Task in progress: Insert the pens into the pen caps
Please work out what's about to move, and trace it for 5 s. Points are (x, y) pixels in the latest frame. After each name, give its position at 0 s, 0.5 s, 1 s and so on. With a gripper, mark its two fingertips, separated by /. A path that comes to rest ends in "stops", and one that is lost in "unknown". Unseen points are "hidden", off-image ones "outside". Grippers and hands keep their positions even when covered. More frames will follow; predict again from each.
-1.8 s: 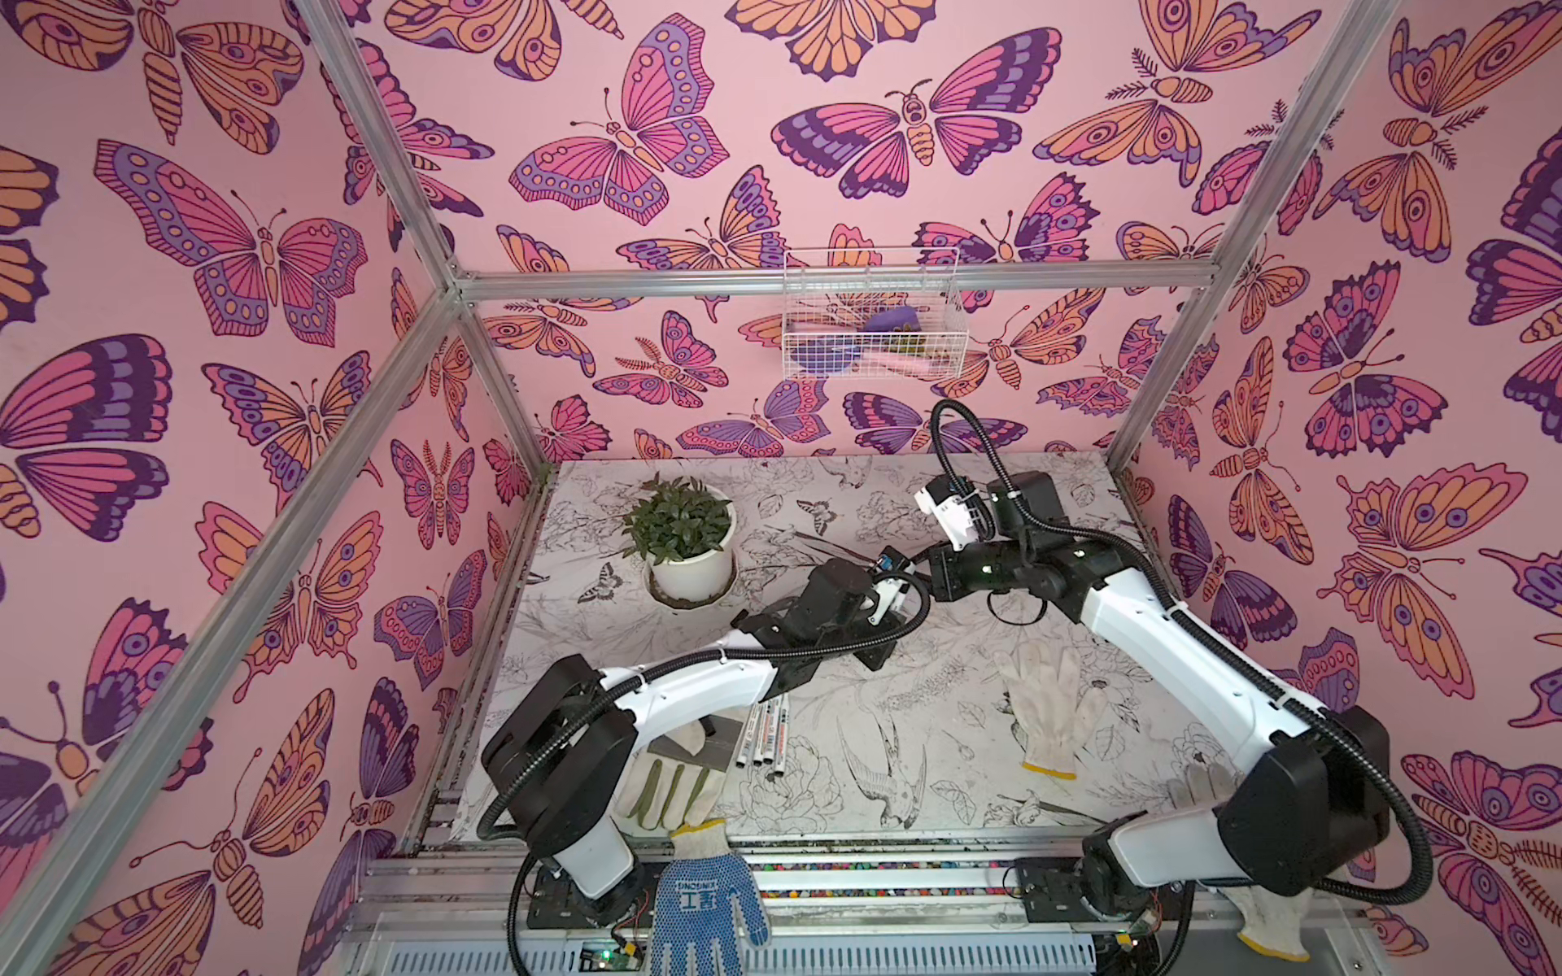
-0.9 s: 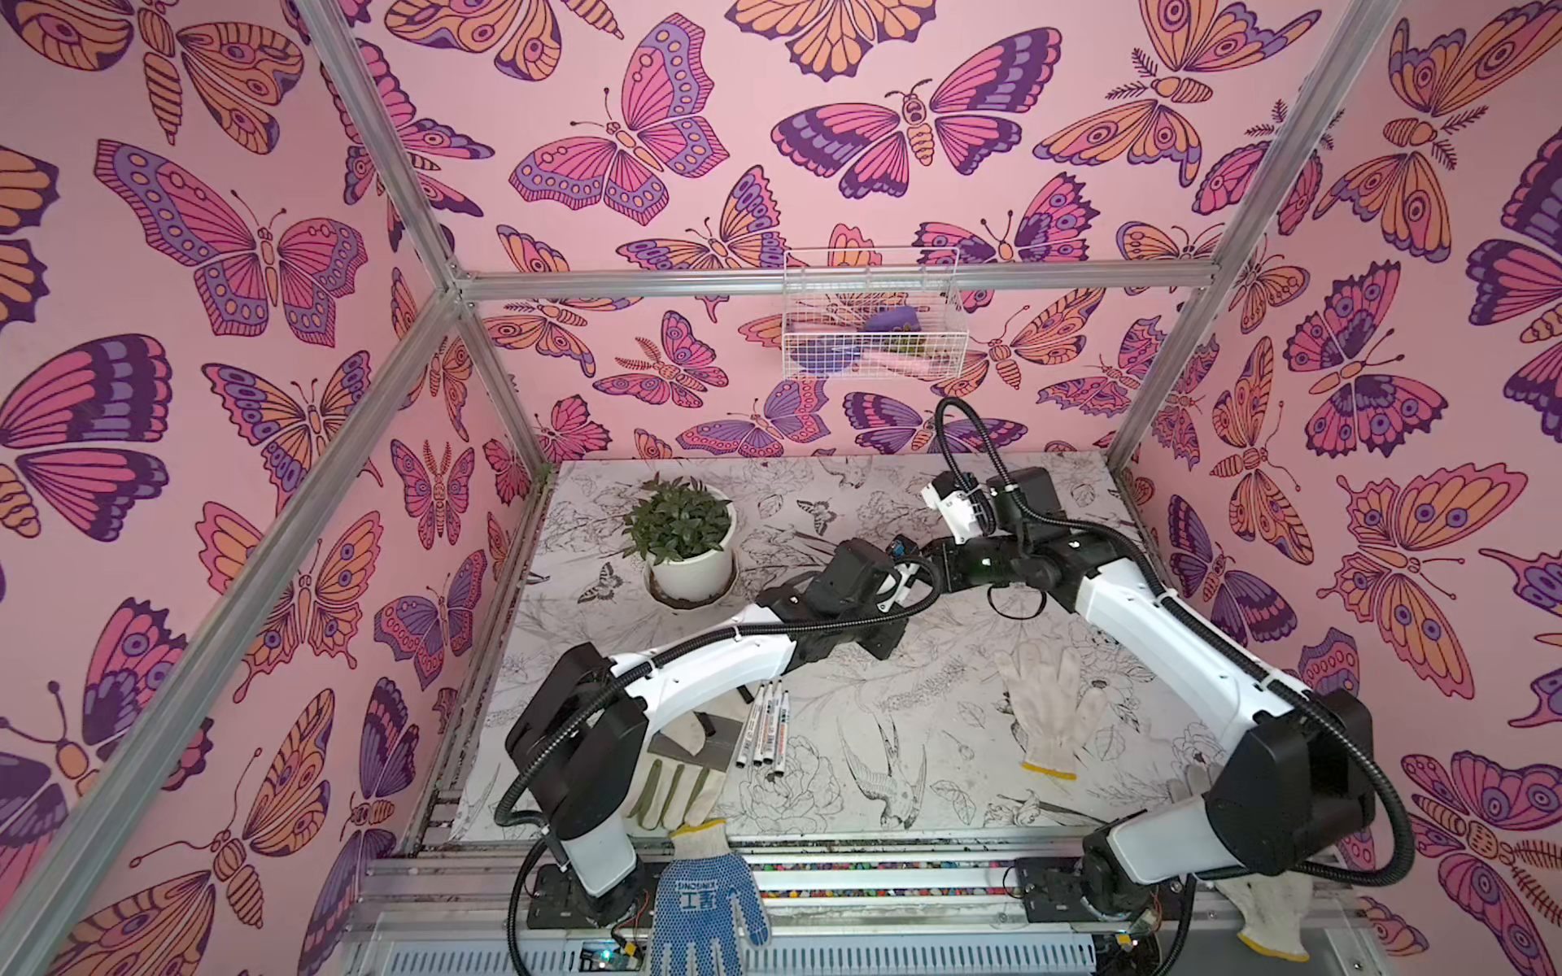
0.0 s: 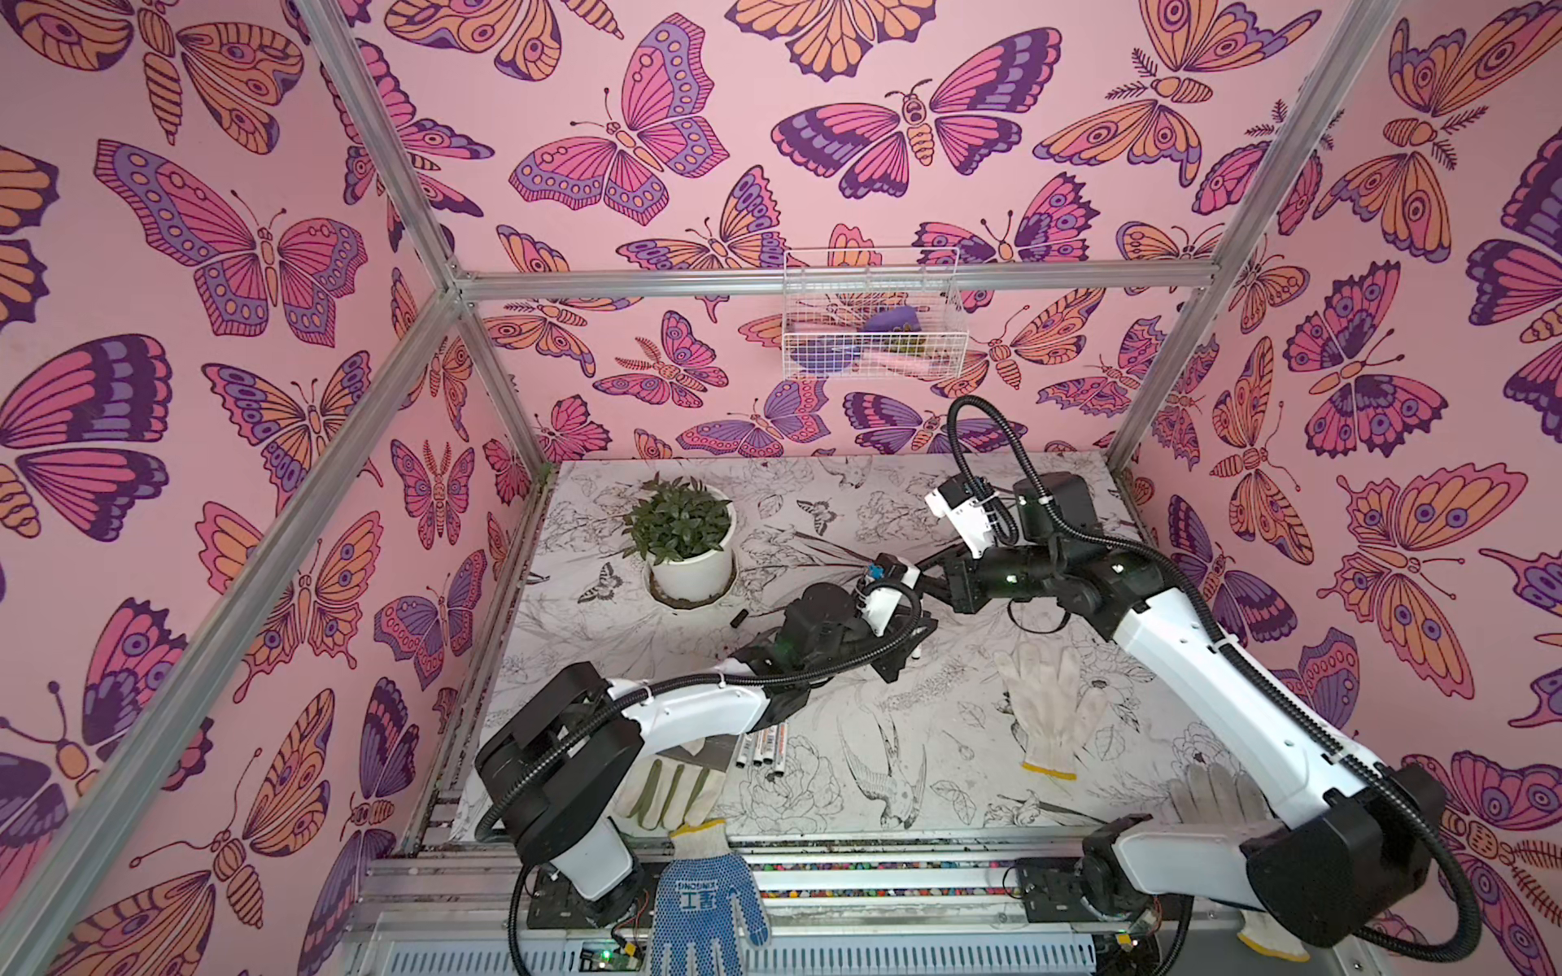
white marker pen: (910, 595) hidden hidden hidden hidden hidden hidden (902, 581) hidden (813, 612) (796, 610)
left gripper: (935, 627)/(918, 615) (952, 622)/(935, 612) (959, 620)/(942, 610) (955, 623)/(938, 613) (954, 625)/(937, 615) (960, 619)/(943, 609) (947, 600)/(931, 590) (925, 586)/(911, 575) (895, 584)/(879, 577) (837, 606)/(821, 604) (804, 612)/(790, 610)

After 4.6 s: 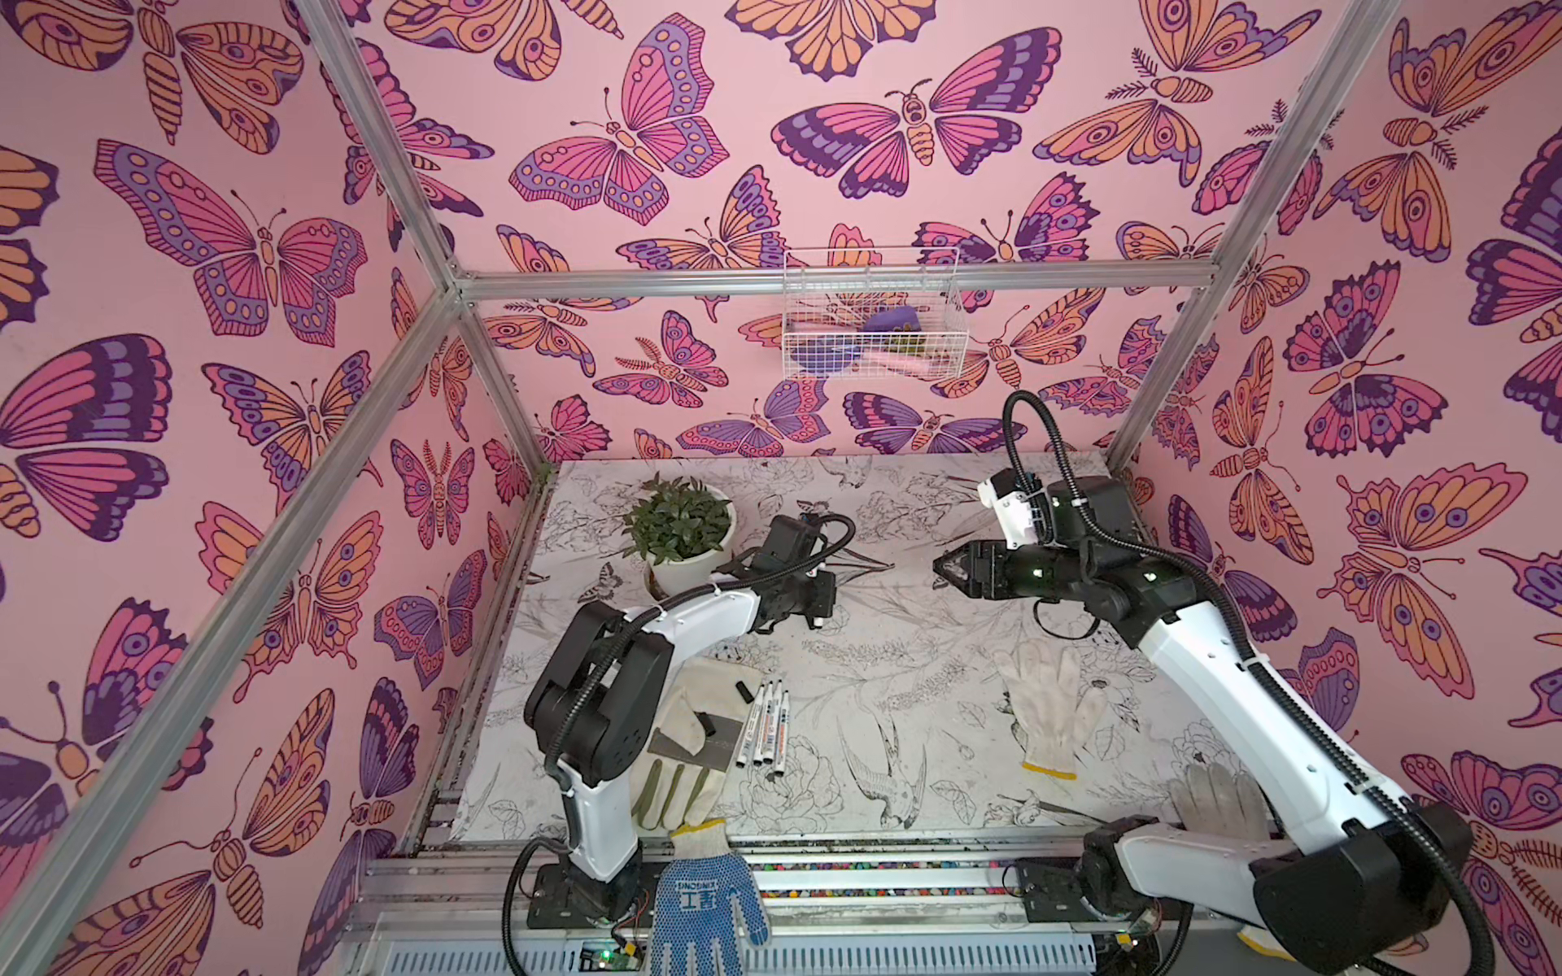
white marker pen: (813, 612) (792, 609) (781, 603) (779, 600) (779, 600) (779, 600) (779, 600) (779, 600) (779, 600) hidden hidden
white marker pen: (781, 730) (781, 730) (781, 730) (781, 730) (781, 730) (781, 730) (781, 730) (782, 730) (783, 730) (803, 668) (846, 607)
left gripper: (823, 615)/(808, 612) (800, 611)/(785, 609) (791, 609)/(770, 605) (791, 606)/(765, 601) (790, 592)/(763, 587) (785, 621)/(759, 617) (781, 694)/(756, 692) (781, 716)/(759, 714) (781, 738)/(763, 735) (802, 692)/(787, 689) (847, 633)/(834, 627)
right gripper: (935, 561)/(935, 571) (935, 563)/(936, 573) (936, 564)/(937, 573) (939, 565)/(939, 575) (938, 567)/(940, 577) (934, 570)/(936, 580) (929, 573)/(930, 583) (927, 573)/(929, 583) (926, 573)/(928, 583) (900, 578)/(901, 589) (869, 582)/(870, 594)

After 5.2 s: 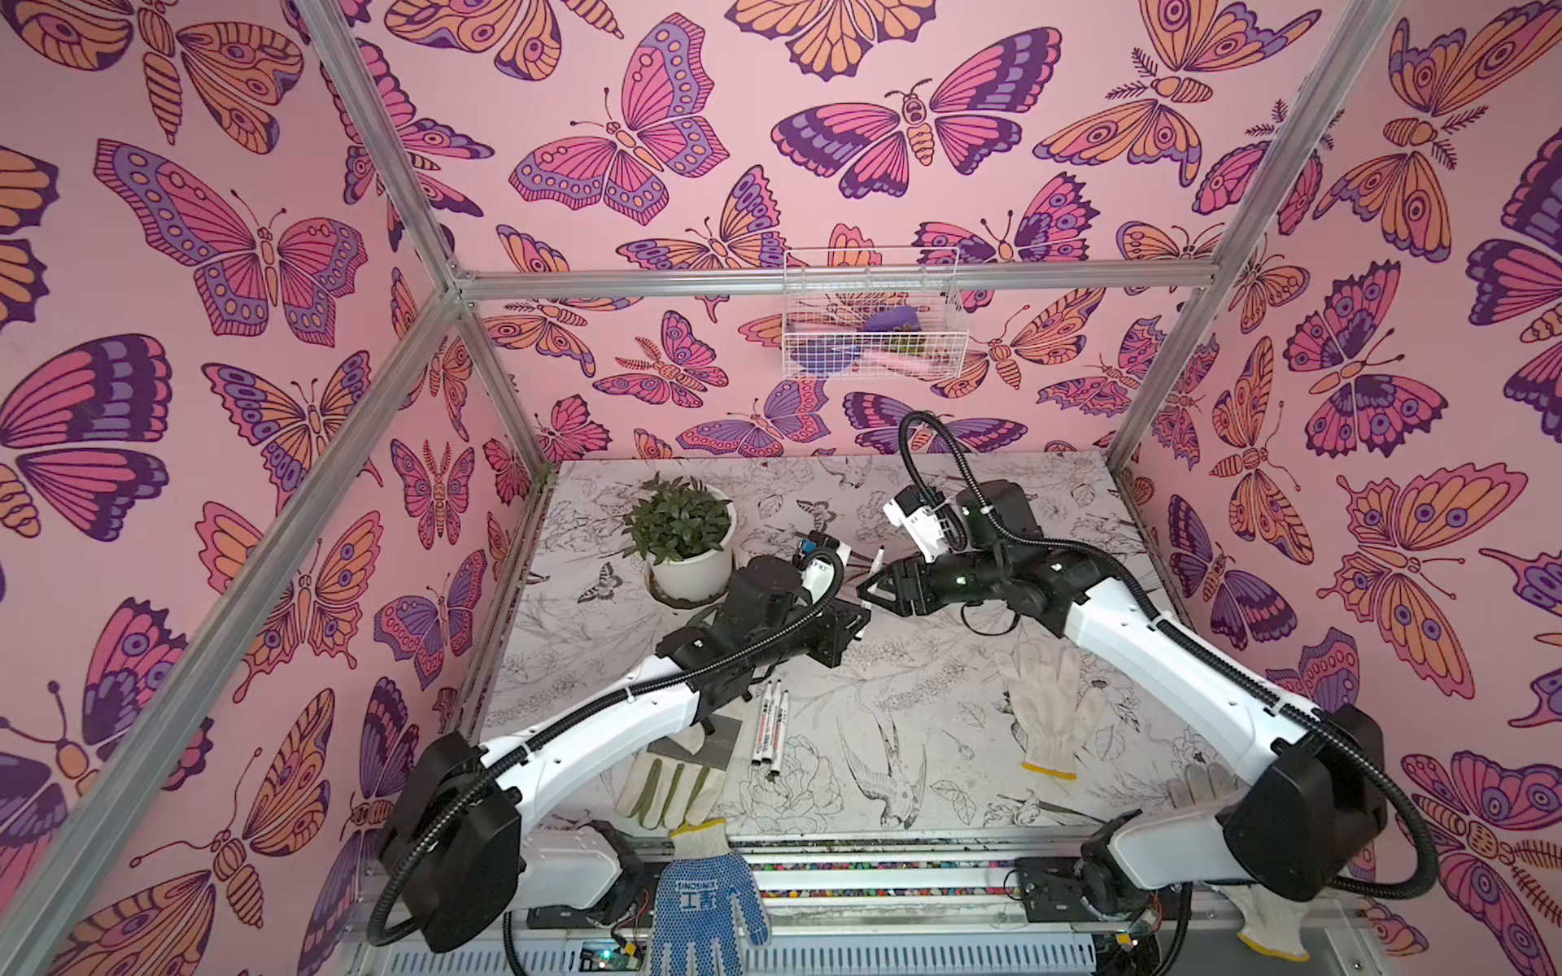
white marker pen: (866, 593) (869, 591) (873, 581) (874, 578) (877, 578) (877, 575) (850, 575) (764, 594) (752, 597) stops
left gripper: (869, 617)/(854, 610) (873, 617)/(856, 610) (883, 613)/(866, 605) (888, 608)/(869, 601) (889, 604)/(869, 596) (889, 597)/(870, 590) (862, 597)/(844, 590) (776, 613)/(761, 611) (764, 619)/(747, 616) stops
right gripper: (859, 583)/(862, 595) (861, 576)/(864, 589) (866, 564)/(869, 574) (871, 561)/(873, 573) (874, 561)/(876, 573) (873, 562)/(875, 573) (863, 566)/(865, 575) (832, 580)/(836, 589) (808, 611)/(819, 621) (819, 611)/(830, 623) (834, 594)/(843, 607)

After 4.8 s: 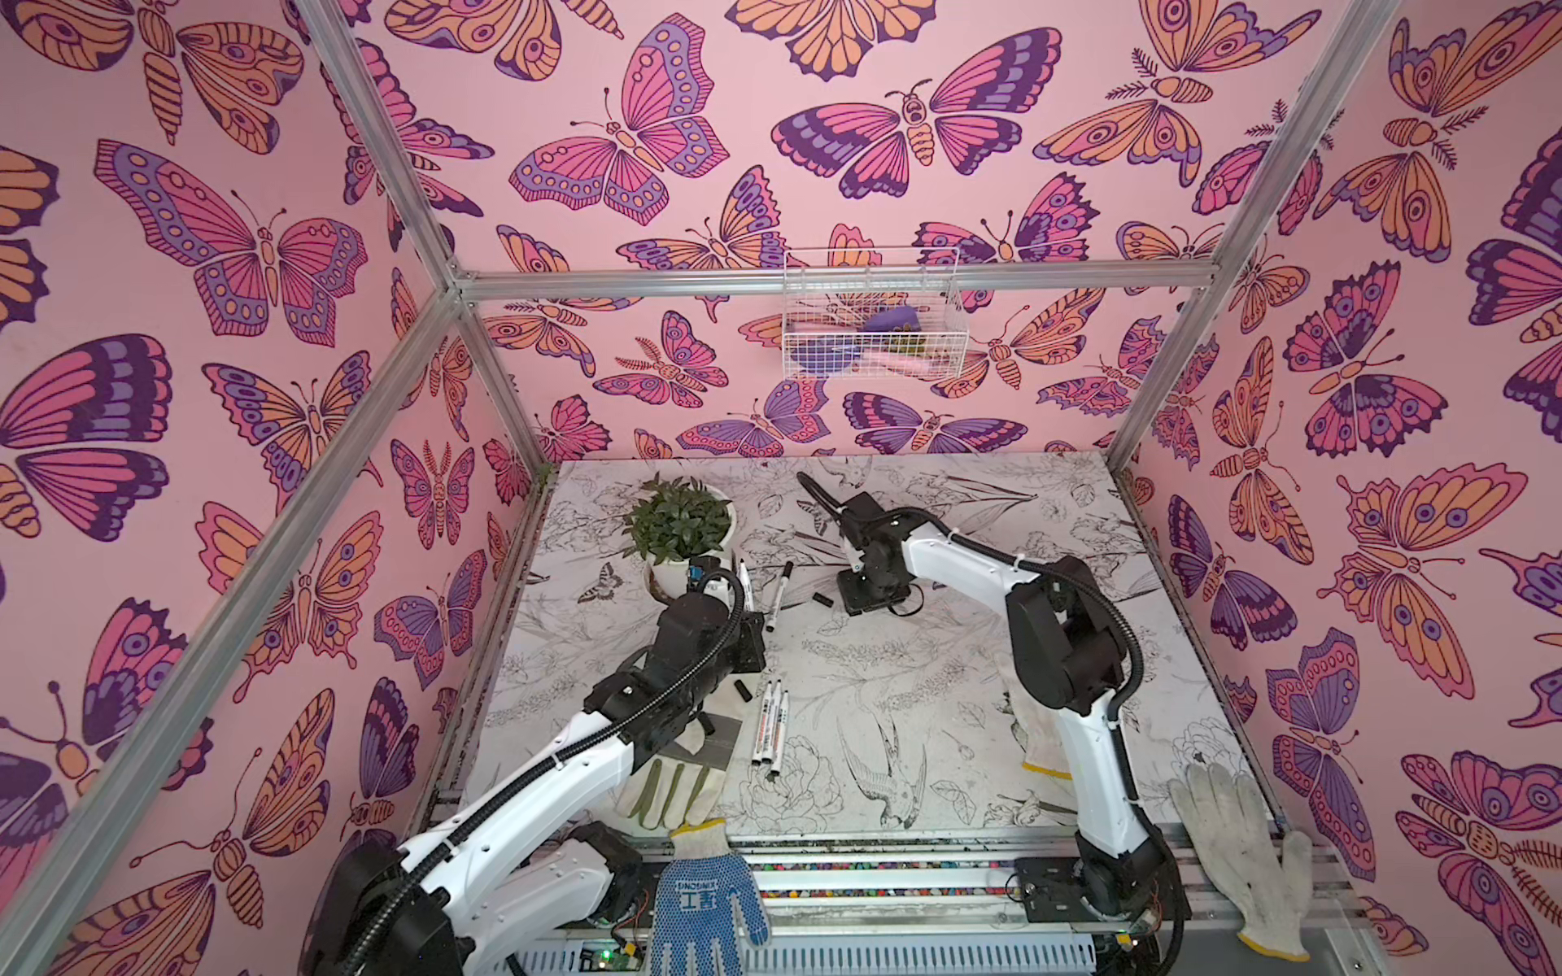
white marker pen: (749, 600) (749, 600) (752, 603) (754, 605) (754, 605) (753, 604) (748, 601) (733, 596) (724, 602) (741, 605) (783, 610)
black pen cap: (823, 600) (825, 590) (825, 593) (818, 637) (813, 658) (806, 665) (798, 654) (796, 656) (796, 652) (821, 640) (855, 589)
left gripper: (761, 622)/(744, 620) (761, 622)/(744, 620) (764, 625)/(747, 622) (766, 627)/(749, 625) (766, 626)/(749, 623) (766, 624)/(748, 621) (761, 620)/(743, 618) (745, 613)/(728, 611) (738, 619)/(721, 616) (755, 625)/(738, 622) (795, 631)/(780, 625)
right gripper: (844, 600)/(852, 612) (818, 586)/(830, 598) (805, 583)/(825, 590) (815, 622)/(823, 637) (817, 648)/(830, 664) (816, 663)/(831, 682) (808, 659)/(817, 680) (788, 651)/(794, 667) (788, 649)/(799, 660) (813, 638)/(826, 649) (849, 585)/(856, 598)

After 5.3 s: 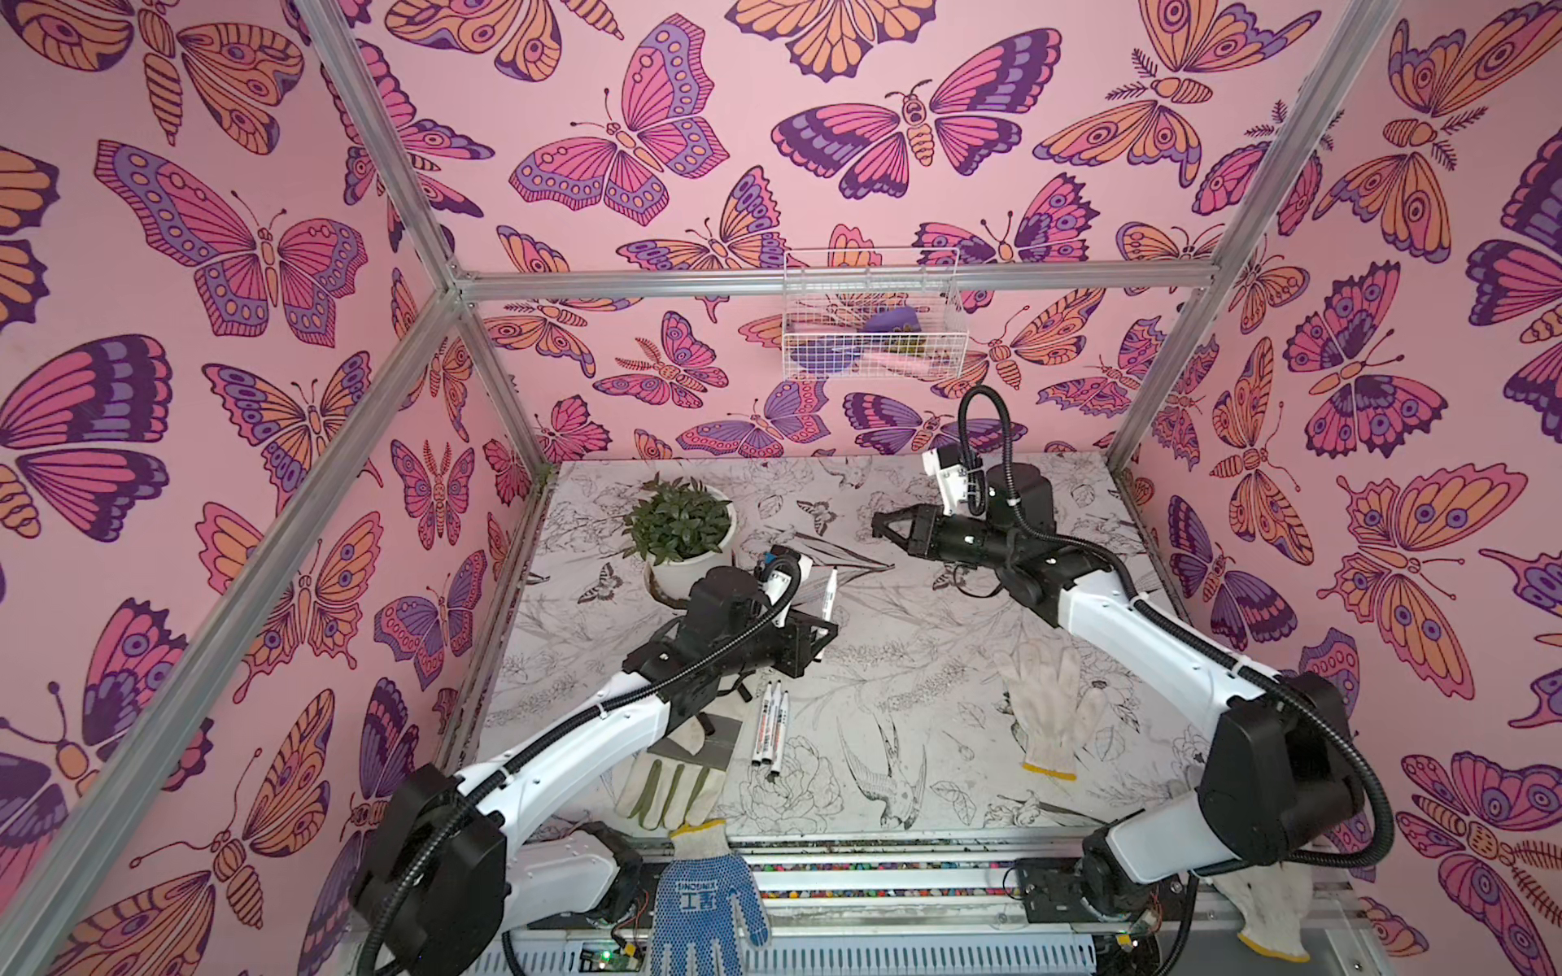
white marker pen: (827, 612) (849, 615) (854, 608) (858, 603) (861, 597) (870, 590) (883, 581) (888, 592) (889, 604) (896, 613) (896, 615)
black pen cap: (879, 525) (859, 534) (864, 549) (868, 549) (869, 545) (874, 539) (883, 529) (894, 541) (902, 558) (908, 567) (908, 569)
left gripper: (835, 634)/(823, 625) (859, 634)/(847, 625) (862, 630)/(849, 620) (867, 627)/(855, 615) (872, 617)/(860, 607) (882, 606)/(871, 596) (896, 595)/(886, 586) (903, 609)/(890, 600) (901, 623)/(889, 614) stops
right gripper: (874, 517)/(874, 532) (854, 527)/(854, 539) (859, 542)/(862, 554) (863, 539)/(864, 551) (864, 537)/(865, 549) (869, 530)/(871, 543) (879, 520)/(879, 532) (890, 532)/(890, 544) (899, 548)/(899, 560) (905, 557)/(905, 569) (905, 559)/(905, 571)

